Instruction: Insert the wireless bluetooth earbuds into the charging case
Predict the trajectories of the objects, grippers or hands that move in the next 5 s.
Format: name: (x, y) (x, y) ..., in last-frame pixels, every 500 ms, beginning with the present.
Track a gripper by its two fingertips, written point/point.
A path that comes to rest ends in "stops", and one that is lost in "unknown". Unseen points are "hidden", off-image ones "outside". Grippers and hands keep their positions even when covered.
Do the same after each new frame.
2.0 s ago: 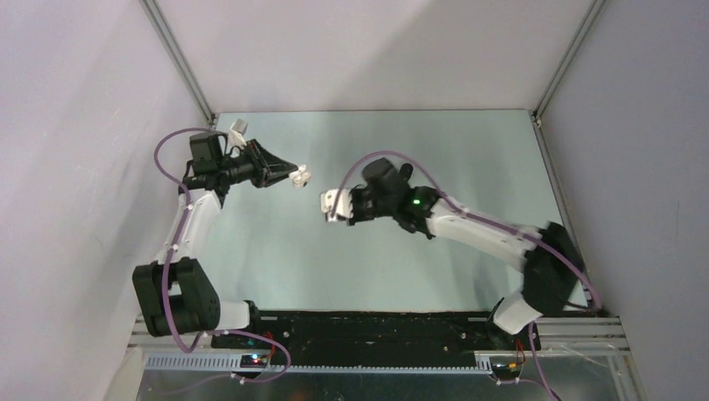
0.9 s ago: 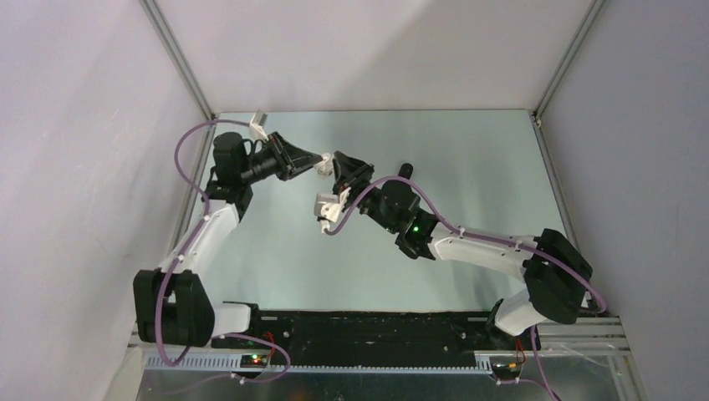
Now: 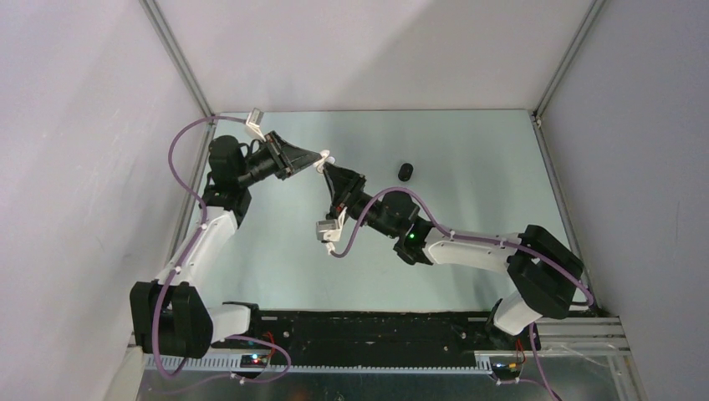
white charging case: (323, 161) (325, 161) (327, 162) (327, 162) (327, 163) (327, 162) (327, 162) (322, 165) (314, 171) (297, 175) (292, 177)
robot's left gripper: (319, 157)/(320, 155) (320, 157)/(321, 156) (321, 158)/(322, 157) (321, 159)/(323, 157) (322, 160)/(324, 158) (322, 159)/(323, 157) (322, 159)/(323, 157) (323, 159)/(324, 157) (315, 157)/(317, 155) (290, 168)/(293, 167) (283, 174)/(285, 172)
robot's right gripper: (323, 168)/(323, 166) (321, 171)/(320, 169) (321, 167)/(321, 164) (323, 168)/(322, 166) (323, 169)/(322, 167) (323, 170)/(321, 164) (324, 170)/(320, 163) (328, 181)/(323, 173) (335, 190)/(332, 175) (352, 245)/(349, 233) (349, 267)/(341, 259)

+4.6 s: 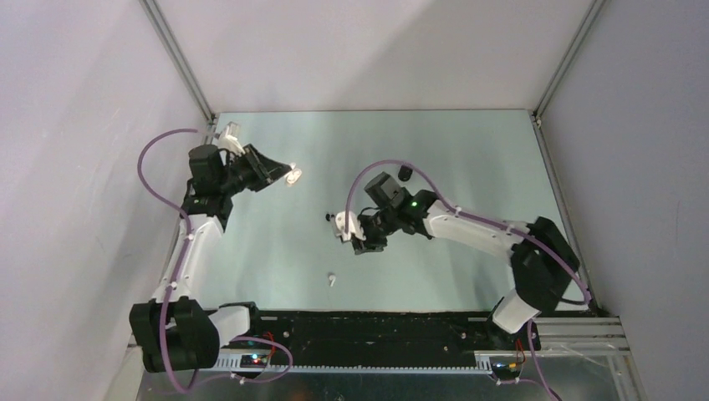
white charging case: (292, 175) (292, 177) (291, 179) (290, 181) (290, 181) (290, 182) (291, 182) (298, 185) (316, 194) (322, 195) (309, 193)
white earbud: (331, 279) hidden hidden hidden hidden hidden hidden hidden hidden (389, 252) (400, 267)
robot's left gripper: (286, 169)/(289, 167) (282, 174)/(285, 173) (282, 175)/(285, 173) (283, 175)/(286, 174) (283, 176)/(286, 174) (283, 176)/(286, 174) (284, 175)/(286, 173) (284, 175)/(287, 173) (309, 189)/(311, 187) (316, 185)/(318, 184) (304, 188)/(306, 187)
robot's right gripper: (355, 253)/(351, 243) (348, 270)/(339, 261) (339, 274)/(328, 268) (342, 280)/(333, 277) (340, 286)/(331, 282) (337, 287)/(329, 282) (334, 286)/(328, 282) (334, 283)/(331, 281) (359, 226)/(357, 222) (398, 256)/(398, 253) (400, 266)/(402, 265)

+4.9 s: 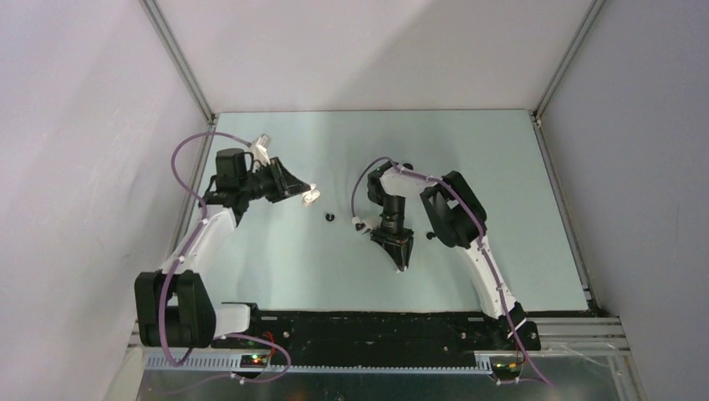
white charging case: (310, 194) (306, 191) (302, 190) (302, 191) (302, 191) (302, 191) (302, 191) (303, 191) (303, 192) (313, 189) (329, 183)
white earbud: (401, 270) (396, 260) (393, 254) (393, 254) (393, 254) (394, 255) (396, 259) (396, 257) (396, 253) (395, 250) hidden
robot's left gripper: (306, 188)/(308, 187) (298, 190)/(301, 189) (298, 184)/(301, 182) (298, 185)/(301, 183) (298, 184)/(301, 183) (298, 184)/(301, 183) (298, 184)/(301, 183) (298, 184)/(301, 183) (298, 184)/(301, 183) (307, 188)/(310, 187) (337, 172)/(339, 171)
robot's right gripper: (403, 269)/(405, 268) (396, 255)/(401, 250) (396, 228)/(400, 222) (394, 248)/(391, 241) (390, 248)/(387, 241) (395, 254)/(391, 247) (397, 259)/(393, 253) (397, 260)/(395, 256) (395, 261)/(395, 259) (393, 220)/(393, 220) (371, 170)/(371, 170)

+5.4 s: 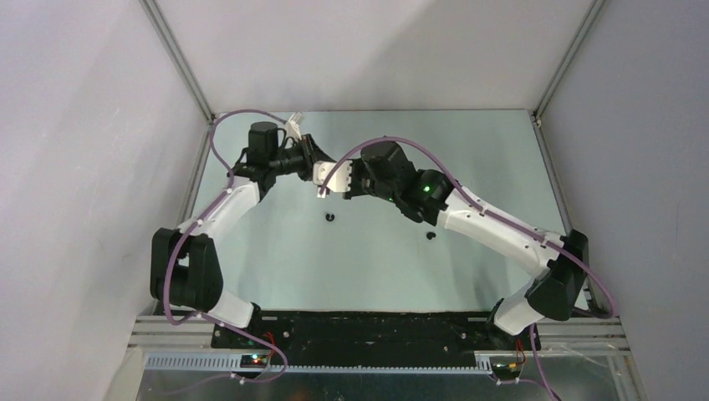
white charging case: hidden hidden hidden hidden hidden hidden (350, 176) (347, 176) (347, 179) (351, 192) (358, 208)
robot's left gripper: (341, 169)/(344, 168) (347, 166)/(349, 164) (349, 166)/(350, 163) (349, 166)/(350, 164) (347, 165)/(348, 163) (347, 164)/(348, 161) (346, 165)/(347, 162) (346, 166)/(347, 165) (345, 166)/(346, 164) (346, 185)/(348, 184) (361, 204)/(363, 202)
robot's right gripper: (351, 166)/(351, 166) (348, 172)/(348, 172) (350, 169)/(350, 168) (350, 169)/(350, 169) (348, 176)/(348, 169) (354, 174)/(356, 149) (361, 177)/(372, 145) (347, 182)/(361, 153) (349, 179)/(362, 152) (389, 195)/(401, 170) (408, 186)/(425, 167)

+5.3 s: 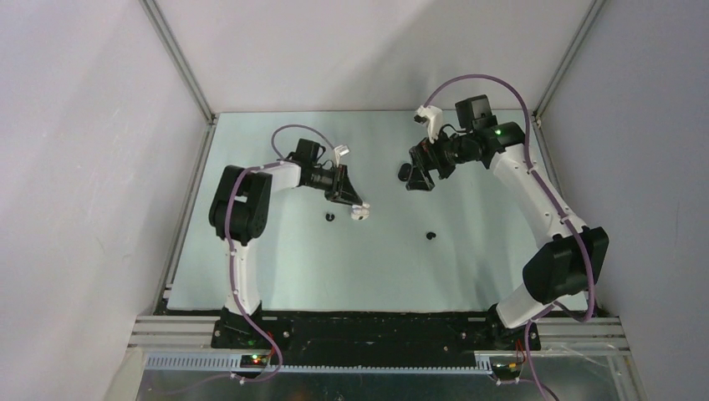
black charging case: (405, 172) (405, 172) (405, 172) (405, 172) (405, 172) (405, 172) (405, 172) (405, 172) (404, 172) (401, 170) (393, 159)
robot's left gripper: (360, 204)/(362, 203) (348, 193)/(357, 196) (316, 141)/(333, 149) (291, 148)/(313, 156) (294, 156)/(314, 163) (297, 160)/(316, 167) (296, 161)/(315, 168) (297, 162)/(315, 169) (299, 163)/(317, 170) (302, 165)/(319, 172) (315, 144)/(332, 147)
robot's right gripper: (408, 186)/(424, 169) (408, 183)/(425, 166) (403, 169)/(422, 160) (396, 165)/(412, 163) (403, 154)/(416, 138) (419, 169)/(418, 147) (408, 180)/(403, 162) (407, 182)/(403, 167) (411, 190)/(407, 174) (405, 184)/(405, 174) (398, 159)/(400, 148)

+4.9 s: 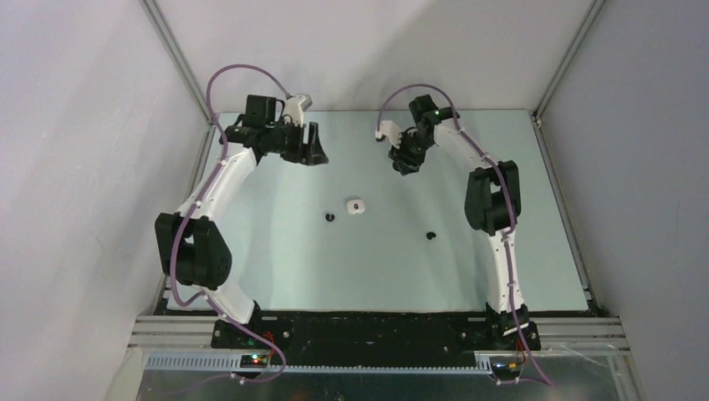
black charging case: (399, 162) (374, 149) (342, 149) (337, 152) (341, 167) (344, 178) (344, 178) (344, 176) (344, 169) (345, 164) (346, 163)
robot's left gripper: (310, 155)/(327, 159) (329, 132)/(342, 132) (334, 147)/(344, 148) (342, 151)/(344, 151) (343, 170)/(344, 172) (337, 177)/(338, 183) (337, 177)/(338, 183) (339, 176)/(342, 187) (341, 174)/(343, 182) (343, 166)/(346, 173) (344, 161)/(346, 166)
robot's right gripper: (402, 173)/(404, 163) (368, 150)/(370, 136) (347, 160)/(348, 144) (346, 159)/(347, 144) (362, 160)/(372, 129) (363, 190)/(363, 167) (350, 189)/(349, 179) (351, 183)/(352, 176) (351, 177)/(351, 170) stops

